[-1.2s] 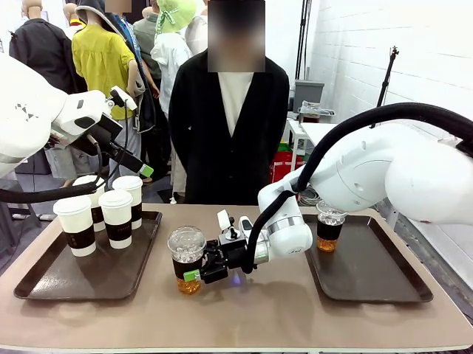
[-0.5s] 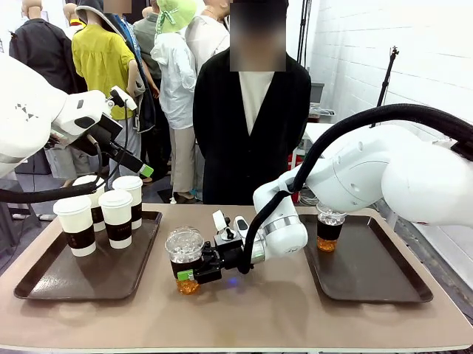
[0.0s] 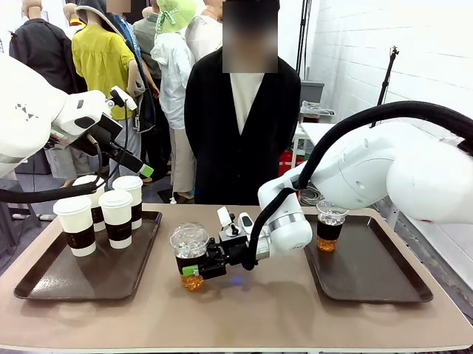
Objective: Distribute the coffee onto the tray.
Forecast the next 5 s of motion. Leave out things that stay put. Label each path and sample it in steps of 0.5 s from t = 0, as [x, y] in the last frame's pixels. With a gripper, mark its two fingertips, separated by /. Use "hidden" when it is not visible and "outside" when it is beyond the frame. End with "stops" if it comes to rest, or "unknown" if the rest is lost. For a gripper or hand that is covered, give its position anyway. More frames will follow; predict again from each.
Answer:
clear cup of iced coffee: [191, 257] [236, 233] [282, 232] [316, 234] [343, 241] [350, 251] [347, 254] stops
robot's right gripper: [180, 260]/[182, 272] [226, 238]/[230, 249] [270, 237]/[274, 248] [303, 238]/[307, 248] [327, 244]/[332, 255] [335, 253]/[339, 266] [332, 255]/[335, 268] [331, 255]/[334, 267] [334, 253]/[339, 270] [342, 254]/[347, 270] [361, 262]/[365, 278]

